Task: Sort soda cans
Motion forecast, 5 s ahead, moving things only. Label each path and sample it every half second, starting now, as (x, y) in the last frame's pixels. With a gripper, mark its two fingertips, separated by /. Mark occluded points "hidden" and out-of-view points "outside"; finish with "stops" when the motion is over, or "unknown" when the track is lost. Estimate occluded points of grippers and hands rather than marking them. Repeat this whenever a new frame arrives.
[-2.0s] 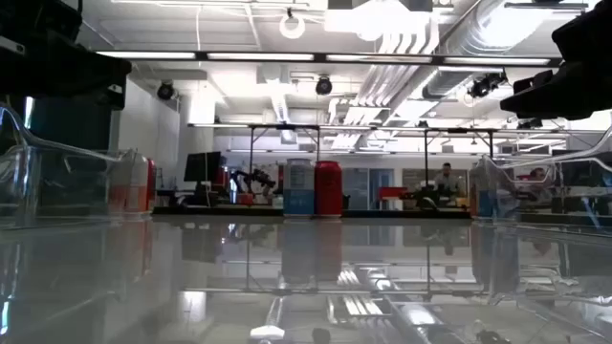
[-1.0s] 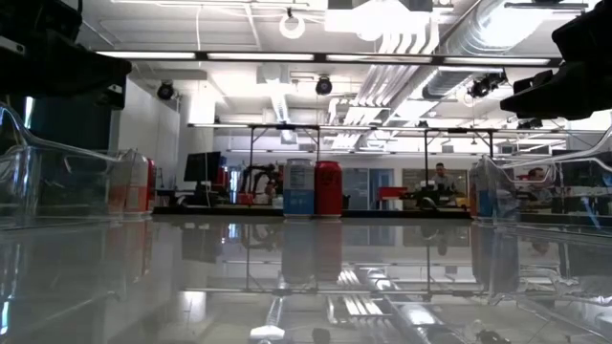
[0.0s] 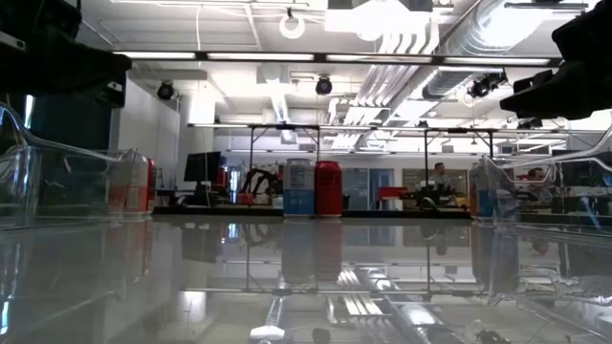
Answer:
robot's left gripper: (127, 62)/(127, 62) (128, 39)/(128, 39) (140, 48)/(140, 48) stops
robot's right gripper: (501, 106)/(501, 106) outside outside (483, 13)/(495, 24) (485, 72)/(511, 75) (480, 116)/(510, 116) (483, 143)/(513, 138) (480, 153)/(511, 148) (478, 168)/(510, 161) (481, 176)/(513, 168) (482, 185)/(514, 178)

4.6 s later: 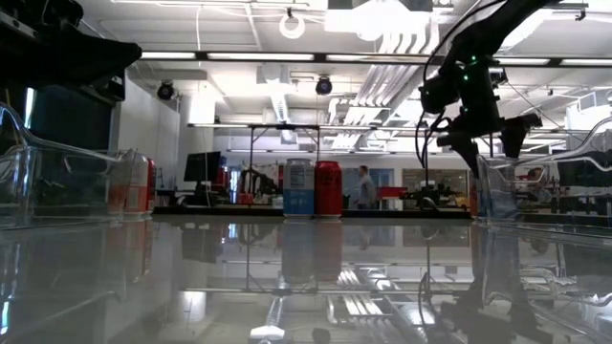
blue and white soda can: (495, 189) (496, 189) (497, 189) (493, 166) (485, 104) (532, 98) (579, 92) hidden hidden hidden hidden
robot's right gripper: (482, 178)/(513, 170) (483, 187)/(513, 179) (484, 185)/(512, 179) (479, 154)/(507, 153) (476, 89)/(502, 91) (474, 20)/(497, 39) (567, 68)/(601, 77) outside outside outside outside

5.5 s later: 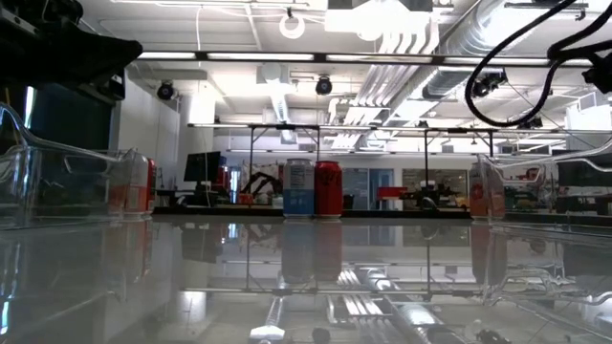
robot's left gripper: (139, 49)/(139, 49) (139, 47)/(139, 47) (139, 46)/(139, 46) (139, 37)/(139, 37) (151, 21)/(151, 21) (219, 22)/(223, 21) (275, 59)/(286, 56) (289, 129)/(301, 127) (295, 150)/(305, 146) (294, 178)/(303, 178) (298, 181)/(304, 181)
robot's right gripper: outside (600, 92)/outside (464, 12)/(496, 47) (371, 27)/(392, 43) (328, 17)/(342, 30) (377, 41)/(387, 50) (420, 56)/(427, 53) (439, 44)/(444, 43) (447, 37)/(456, 39) stops

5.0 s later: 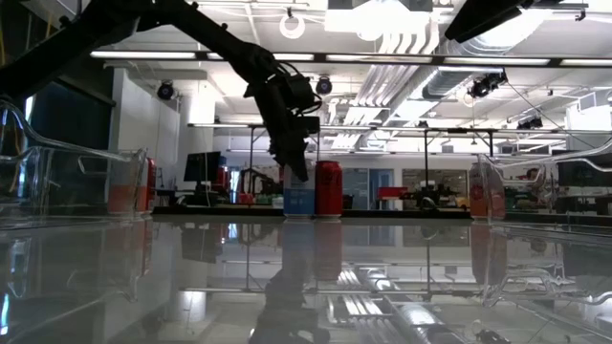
blue and white soda can: (298, 188) (297, 162) (352, 49) (393, 117) (418, 161) (422, 168) (427, 168) stops
robot's left gripper: (298, 181)/(304, 181) (297, 154)/(302, 151) (349, 51)/(356, 27) (406, 104)/(422, 84) (408, 149)/(426, 136) (412, 160)/(431, 146) (412, 159)/(431, 137) (376, 64)/(386, 38) (283, 102)/(295, 88) (276, 125)/(287, 111) (279, 122)/(290, 107)
robot's right gripper: (447, 37)/(457, 41) (446, 22)/(456, 29) outside outside outside outside outside outside (442, 43)/(411, 81) (431, 101)/(402, 125) (448, 131)/(413, 149)

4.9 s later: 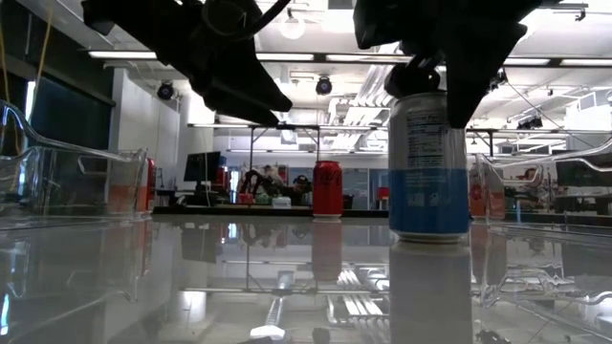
blue and white soda can: (428, 168) (427, 168) (518, 52) (595, 67) (610, 138) (610, 157) hidden hidden hidden hidden hidden
robot's left gripper: (278, 123)/(289, 109) (280, 120)/(291, 105) (280, 120)/(290, 105) (284, 115)/(294, 99) (286, 111)/(298, 94) (286, 111)/(297, 95) (286, 111)/(297, 95) (286, 112)/(298, 94) (290, 105)/(303, 83) (298, 69)/(316, 50) (289, 103)/(306, 97)
robot's right gripper: (453, 128)/(417, 147) (436, 139)/(410, 152) (494, 21)/(479, 49) outside outside outside outside (539, 33)/(543, 58) outside/(456, 31) outside/(427, 12) (349, 64)/(362, 75)

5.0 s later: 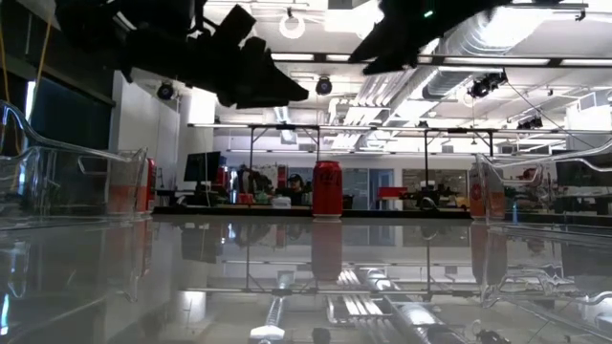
red soda can: (328, 189) (328, 189) (328, 189) (327, 189) (333, 120) hidden hidden hidden hidden hidden hidden
robot's left gripper: (289, 103)/(306, 97) (268, 98)/(284, 92) (264, 108)/(279, 101) (264, 106)/(280, 99) (263, 106)/(278, 98) (254, 96)/(271, 89) (251, 91)/(269, 79) stops
robot's right gripper: (349, 64)/(362, 75) (326, 116)/(331, 121) (324, 163)/(330, 164) (323, 177)/(328, 177) (324, 118)/(329, 123) outside outside outside outside outside outside

